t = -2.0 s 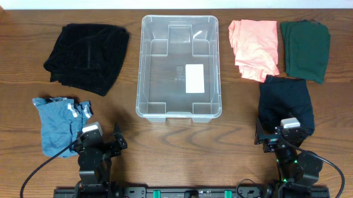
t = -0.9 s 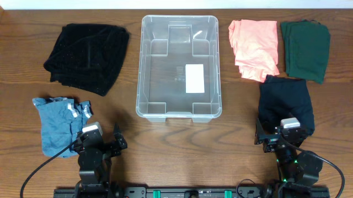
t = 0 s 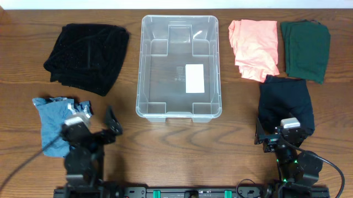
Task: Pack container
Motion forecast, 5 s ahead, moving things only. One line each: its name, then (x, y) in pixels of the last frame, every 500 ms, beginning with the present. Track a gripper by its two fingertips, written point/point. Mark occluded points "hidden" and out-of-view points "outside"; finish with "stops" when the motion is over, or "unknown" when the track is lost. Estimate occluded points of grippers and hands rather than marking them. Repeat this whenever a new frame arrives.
folded black velvet garment: (88, 58) (88, 58) (88, 58) (88, 58) (89, 58) (95, 58) stops
robot's left gripper: (81, 115)/(109, 106) (30, 38)/(65, 23) outside/(29, 10) (14, 47)/(35, 32) (41, 61)/(58, 47) (68, 76)/(84, 62) (65, 80)/(80, 64) (21, 70)/(36, 50) (34, 73)/(49, 59) (57, 78)/(68, 65) (72, 71)/(84, 60)

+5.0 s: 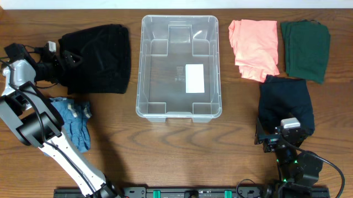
folded black velvet garment: (96, 61) (99, 59) (97, 54) (83, 41) (114, 28) (163, 44) (189, 48) (192, 48) (192, 55) (189, 69) (183, 71)
robot's left gripper: (72, 71)/(84, 60) (80, 70)/(84, 64) (81, 58)/(81, 57) (57, 24)/(58, 23) outside (167, 28)/(168, 28) (187, 27)/(188, 27) (185, 30)/(187, 30) (194, 22)/(195, 21) (185, 57)/(186, 56) (168, 68)/(169, 67)

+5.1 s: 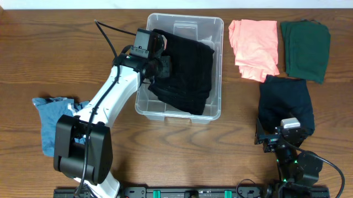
robot's left gripper: (165, 68)/(170, 68) (157, 56)/(181, 55) (153, 46)/(174, 45) (165, 64)/(173, 65) (161, 71)/(169, 72) (143, 38)/(170, 38) (32, 79)/(63, 61) (15, 111)/(36, 89) (36, 128)/(46, 108) (35, 136)/(43, 116) (38, 139)/(49, 121)

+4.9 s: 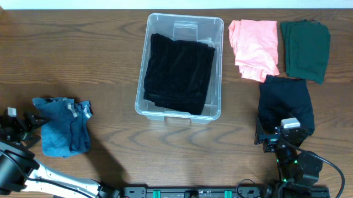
folded blue garment: (63, 126) (63, 126) (74, 118) (76, 116) (77, 115) (79, 114) (79, 114) (89, 109) (97, 109) (105, 105) (110, 102)
robot's left gripper: (38, 138)/(48, 120) (45, 138)/(54, 121) (62, 127)/(70, 112) (66, 125)/(74, 112) (67, 123)/(73, 111) (53, 125)/(60, 109) (61, 119)/(65, 105) (74, 110)/(76, 99) (82, 117)/(83, 103) (95, 110)/(98, 99) (98, 108)/(101, 101)

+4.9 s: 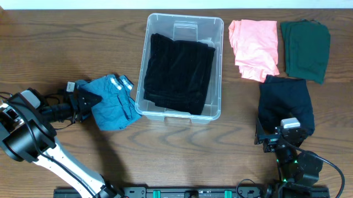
folded blue garment: (110, 102) (111, 102) (105, 100) (91, 73) (123, 42) (164, 23) (181, 31) (188, 23) (200, 38) (198, 41) (190, 43)
robot's left gripper: (98, 108)/(101, 101) (99, 108)/(101, 106) (95, 104)/(96, 104) (81, 69)/(81, 69) (100, 20)/(100, 20) (169, 8)/(169, 8) (177, 25)/(177, 25) (187, 11)/(187, 10) (190, 36)/(192, 35) (186, 44)/(194, 42) (169, 25)/(188, 20)

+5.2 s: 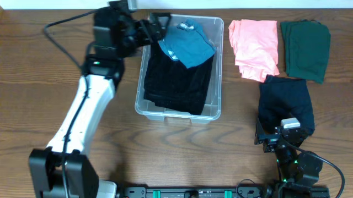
robot's left gripper: (148, 22)/(167, 15) (100, 35)/(118, 21) (49, 88)/(69, 68) (35, 93)/(58, 72) stops
robot's right gripper: (257, 119)/(287, 114) (257, 119)/(287, 114) (257, 116)/(288, 111) (260, 105)/(290, 100) (271, 55)/(300, 54) (283, 38)/(311, 39) (323, 54)/(344, 69) (330, 48)/outside (323, 46)/(346, 55) (323, 51)/(342, 61) (320, 51)/(336, 62)

